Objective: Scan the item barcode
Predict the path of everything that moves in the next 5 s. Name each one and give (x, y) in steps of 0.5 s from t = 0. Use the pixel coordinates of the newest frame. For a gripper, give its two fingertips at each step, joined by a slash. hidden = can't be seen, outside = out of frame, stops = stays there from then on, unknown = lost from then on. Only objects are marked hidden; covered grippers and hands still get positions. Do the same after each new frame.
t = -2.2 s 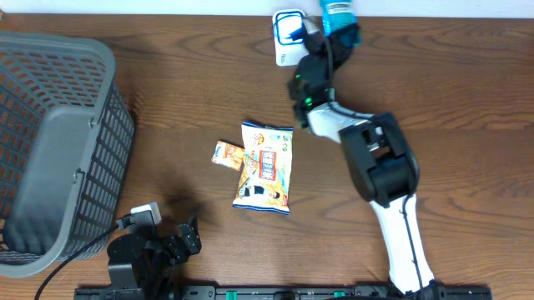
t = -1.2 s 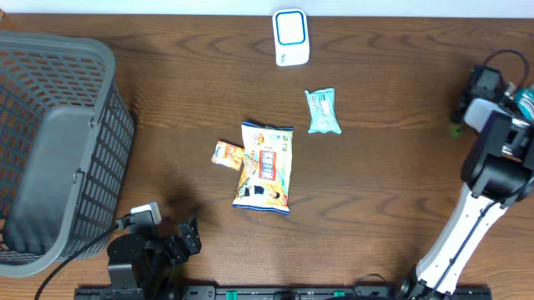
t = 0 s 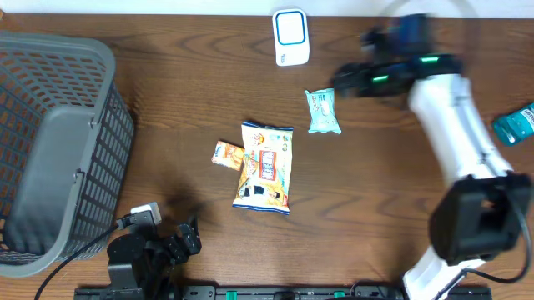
light teal wipes packet: (322, 111) (322, 111) (322, 111) (303, 120) (287, 132) (286, 154) (287, 159) (291, 154) (300, 101) (295, 46) (295, 26)
robot's right gripper: (320, 88)/(355, 85) (291, 118)/(321, 105) (305, 117)/(327, 109) (321, 116)/(322, 115) (282, 126)/(282, 126) (283, 155)/(283, 155) (284, 157)/(284, 157) (283, 153)/(283, 153) (296, 106)/(296, 106) (296, 43)/(296, 43) (281, 15)/(281, 15)

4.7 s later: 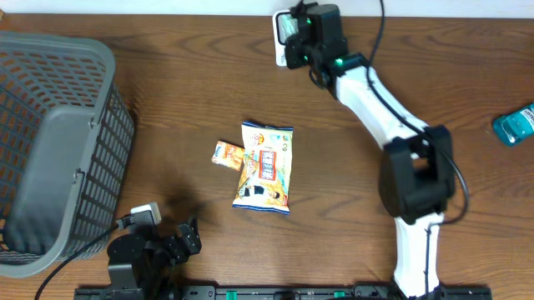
light teal wipes packet: (290, 30) (299, 23) (308, 15) (364, 28) (442, 78) (488, 108) stops
robot's right gripper: (289, 36)/(289, 36) (280, 22)/(280, 22) (296, 28)/(296, 28) (375, 30)/(375, 30) (478, 82)/(478, 82) (483, 102)/(506, 111) (411, 65)/(448, 80) (280, 111)/(311, 114) (232, 164)/(269, 148) (245, 175)/(276, 164) (267, 176)/(271, 174)

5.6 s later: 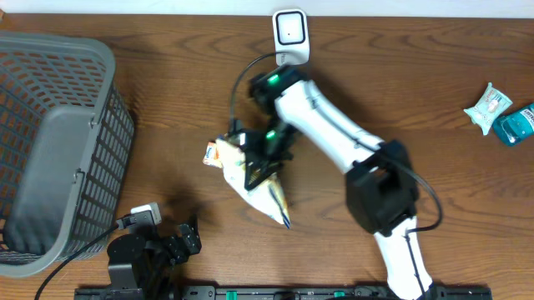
yellow snack bag: (254, 179) (252, 155) (241, 156) (226, 173) (234, 159) (255, 162) (293, 131) (312, 91) (310, 56) (321, 37) (335, 37)
robot's right gripper: (249, 187)/(249, 187) (242, 155)/(242, 155) (246, 167)/(246, 167) (224, 192)/(224, 191) (234, 171)/(234, 171) (252, 172)/(252, 172) (299, 153)/(299, 153) (307, 93)/(307, 93) (308, 69)/(308, 69) (315, 44)/(315, 44) (317, 44)/(317, 44)

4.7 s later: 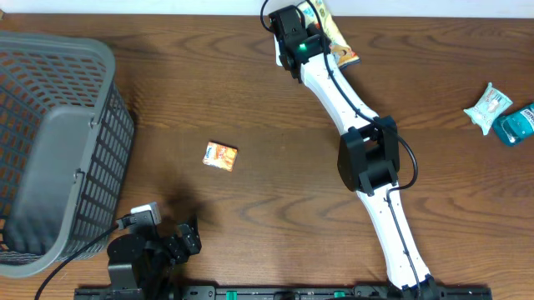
yellow snack bag: (327, 33) (341, 39) (386, 56) (500, 121) (522, 168) (527, 182) stops
small orange tissue pack: (220, 156) (220, 156) (220, 156) (220, 156) (220, 156) (220, 156) (220, 156) (220, 156) (220, 156) (217, 156) (226, 168)
robot's right gripper: (319, 40)/(319, 40) (310, 61)/(310, 61) (402, 50)/(402, 50) (509, 119)/(509, 119) (527, 153)/outside (447, 76)/(478, 108) (281, 106)/(311, 113) (223, 141)/(247, 141) (220, 157)/(238, 161) (220, 154)/(234, 159) (228, 159)/(228, 159)

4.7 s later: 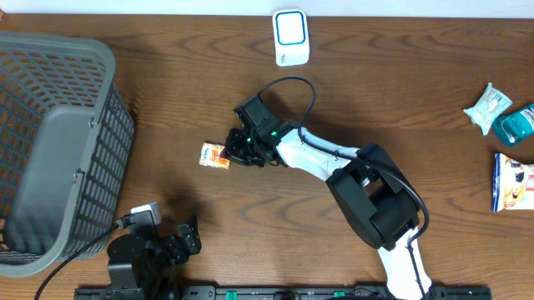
small orange tissue pack: (215, 156) (234, 176) (252, 195) (261, 208) (268, 213) (287, 190) (307, 139) (304, 47) (302, 21) (287, 20) (284, 24)
robot's right gripper: (225, 157)/(227, 157) (243, 174)/(243, 174) (267, 199)/(267, 199) (274, 208)/(274, 208) (278, 212)/(278, 212) (308, 223)/(308, 223) (321, 130)/(321, 130) (319, 40)/(319, 40) (312, 22)/(312, 22) (295, 25)/(295, 25) (293, 29)/(293, 29)

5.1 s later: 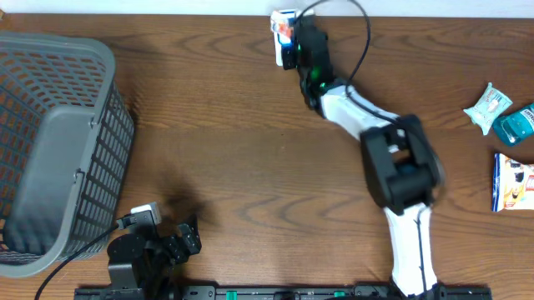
small orange tissue pack: (284, 24) (360, 81) (361, 81) (361, 81) (361, 81) (361, 80) (373, 79) (404, 79) hidden (469, 148) (469, 148)
robot's right gripper: (297, 31)/(297, 31) (454, 70)/(454, 70) (410, 78)/(437, 88) (345, 81)/(381, 82) (335, 70)/(370, 56) (348, 81)/(381, 68) (349, 89)/(368, 82) (392, 83)/(407, 81) (479, 110)/(497, 115) (466, 121)/(506, 137) (458, 77)/(502, 93)

